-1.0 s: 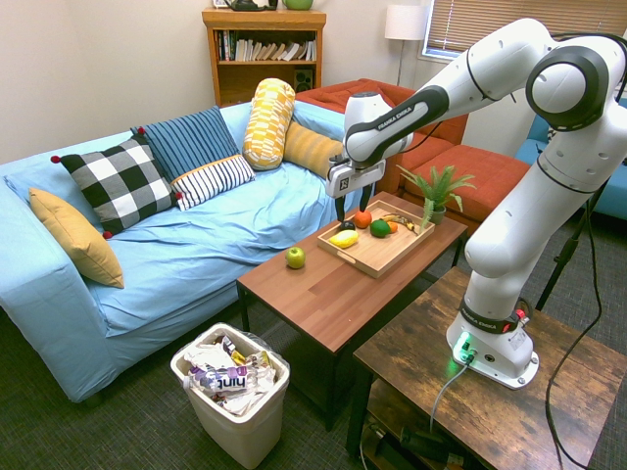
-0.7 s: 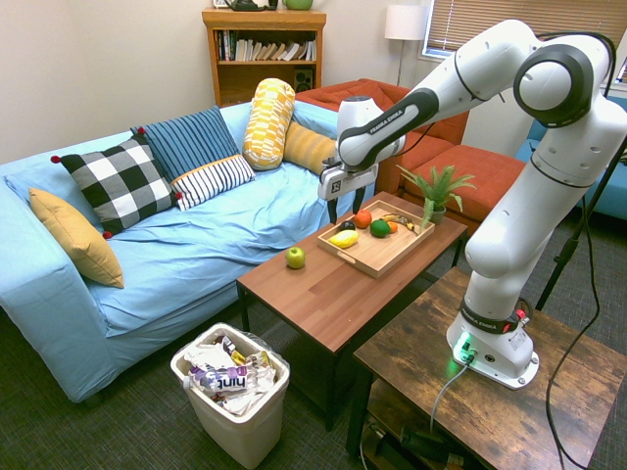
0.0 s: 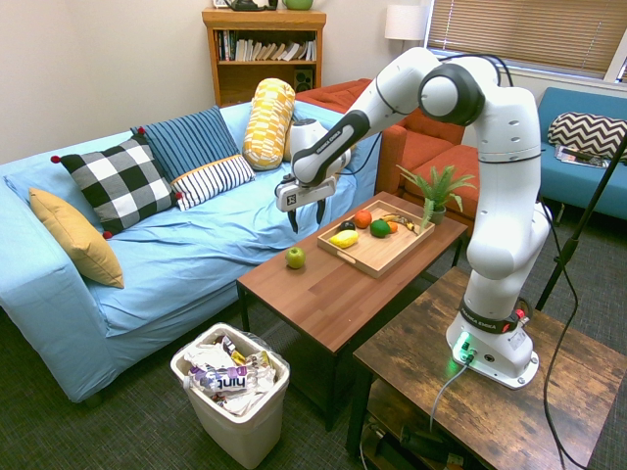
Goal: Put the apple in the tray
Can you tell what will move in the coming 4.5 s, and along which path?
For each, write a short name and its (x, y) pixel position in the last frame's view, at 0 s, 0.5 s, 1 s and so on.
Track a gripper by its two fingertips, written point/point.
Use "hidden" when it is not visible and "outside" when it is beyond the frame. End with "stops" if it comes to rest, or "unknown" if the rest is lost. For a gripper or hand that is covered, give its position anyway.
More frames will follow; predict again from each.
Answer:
green apple: (295, 258) (295, 258) (295, 258) (295, 258) (305, 250) (319, 239) (334, 229) (367, 234) (375, 244) (375, 246)
robot gripper: (296, 233)/(318, 223) (281, 242)/(304, 233) (280, 256)/(302, 246) (283, 263)/(304, 253) (295, 258)/(315, 249) (310, 247)/(330, 238) (326, 236)/(345, 228) (359, 240)/(377, 234) (367, 248)/(385, 244) (367, 251)/(385, 246)

